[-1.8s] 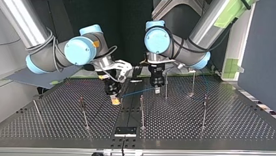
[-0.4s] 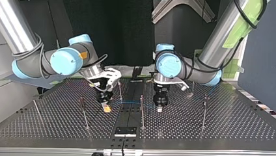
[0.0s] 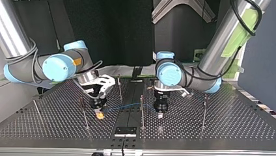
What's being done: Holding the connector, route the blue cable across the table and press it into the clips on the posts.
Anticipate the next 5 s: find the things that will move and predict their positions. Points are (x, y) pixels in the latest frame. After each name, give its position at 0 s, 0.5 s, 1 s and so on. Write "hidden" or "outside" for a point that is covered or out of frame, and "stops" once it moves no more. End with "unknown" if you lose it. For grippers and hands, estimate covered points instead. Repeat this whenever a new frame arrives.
robot's left gripper: (160, 117) (161, 115) (162, 108) (157, 98) (151, 94) (138, 92) (124, 91) (123, 98) (123, 107) (129, 111) (128, 109)
robot's right gripper: (103, 112) (102, 112) (103, 111) (103, 111) (100, 109) (97, 107) (95, 107) (94, 105) stops

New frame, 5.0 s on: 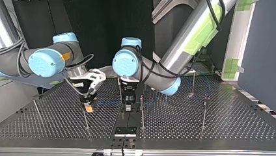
blue cable with connector: (163, 87) (163, 87) (163, 87) (163, 87) (163, 86) (163, 85) (162, 83) (162, 81) (162, 82) stops
robot's left gripper: (128, 109) (129, 107) (128, 106) (128, 105) (127, 97) (124, 89) (126, 78) (129, 68) (125, 74) (128, 80) (129, 88)
robot's right gripper: (93, 105) (93, 105) (93, 105) (93, 105) (97, 99) (98, 90) (99, 82) (103, 73) (101, 73) (101, 75) (97, 78)

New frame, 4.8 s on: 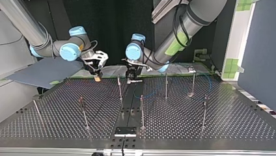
blue cable with connector: (162, 84) (160, 84) (159, 85) (158, 85) (157, 84) stops
robot's left gripper: (129, 83) (131, 93) (131, 90) (130, 85) (123, 77) (112, 69) (107, 62) (107, 63) (105, 73) (106, 78) (109, 81)
robot's right gripper: (99, 77) (95, 81) (93, 82) (92, 82) (90, 82) (86, 82) (83, 83) stops

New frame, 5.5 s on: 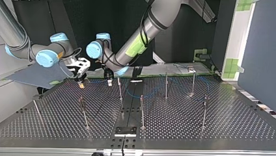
blue cable with connector: (155, 84) (155, 84) (153, 84) (151, 85) (149, 86) (146, 86) (144, 88) stops
robot's left gripper: (110, 83) (107, 81) (107, 83) (102, 85) (97, 90) (94, 98) (98, 107) (101, 111) (101, 109) (101, 107) (95, 102)
robot's right gripper: (85, 83) (85, 83) (79, 89) (77, 90) (68, 96) (62, 99) (63, 102) (58, 107) stops

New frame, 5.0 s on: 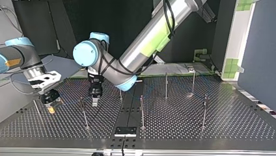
robot's left gripper: (95, 102) (92, 93) (98, 87) (102, 87) (96, 69) (94, 51) (102, 46) (107, 42) (114, 37) (123, 34) (140, 39)

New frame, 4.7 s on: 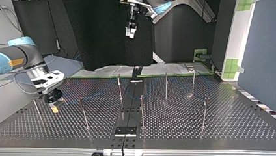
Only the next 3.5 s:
robot's left gripper: (129, 36) (146, 40) (154, 35) (157, 32) stops

